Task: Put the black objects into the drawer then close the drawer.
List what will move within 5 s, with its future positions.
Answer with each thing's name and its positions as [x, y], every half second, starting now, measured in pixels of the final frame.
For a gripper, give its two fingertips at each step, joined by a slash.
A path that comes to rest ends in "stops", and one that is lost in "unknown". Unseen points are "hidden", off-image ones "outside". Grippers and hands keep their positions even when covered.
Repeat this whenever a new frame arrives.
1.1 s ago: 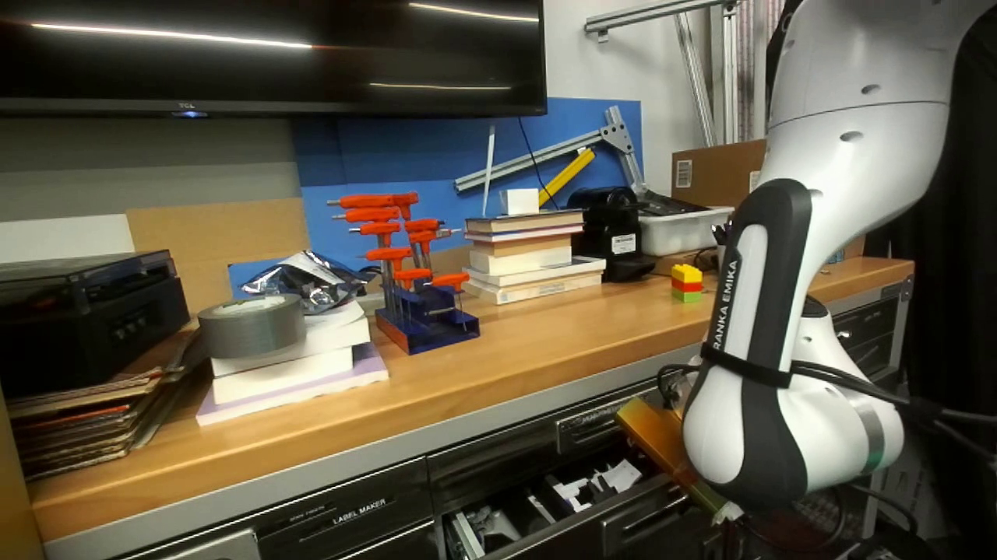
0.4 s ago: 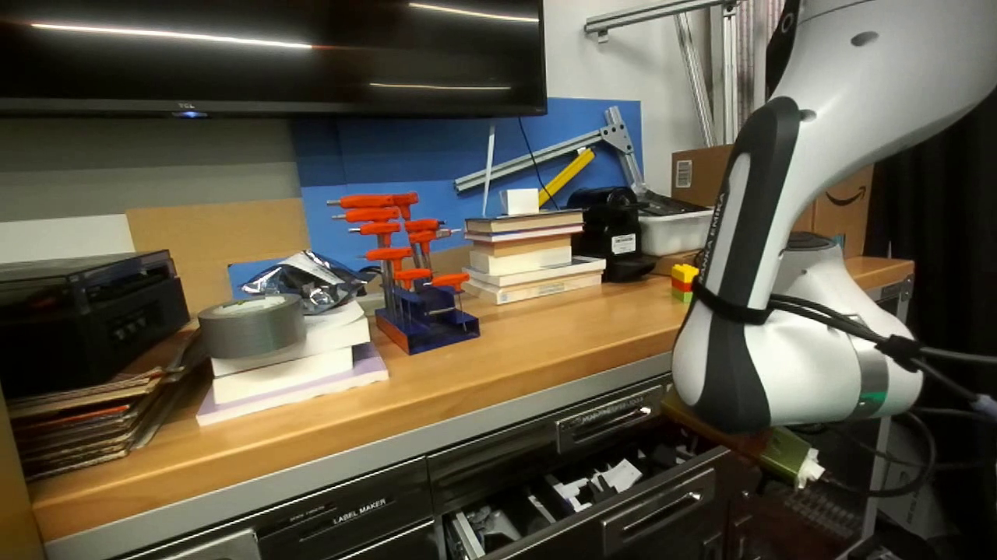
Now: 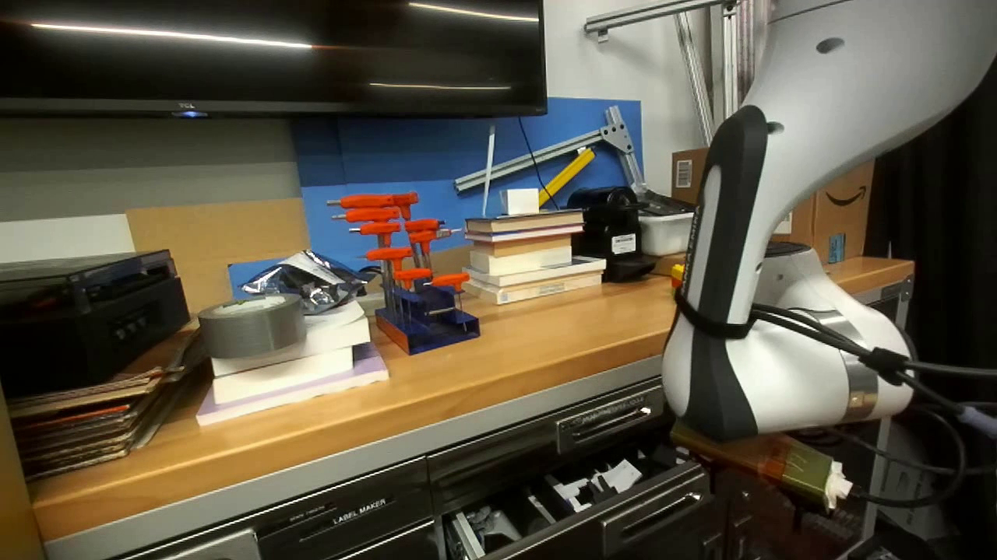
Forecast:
black metal drawer: [601, 516] [601, 516] [600, 514] [598, 512] [589, 493] stops
gripper: [793, 524]/[717, 491] [794, 547]/[712, 518] [797, 558]/[713, 530] [762, 543]/[689, 512] [706, 515]/[647, 482] [702, 511]/[644, 479] [793, 550]/[717, 530] [815, 490]/[733, 491] [800, 388]/[722, 404] [792, 326]/[724, 348] [808, 279]/[745, 299]

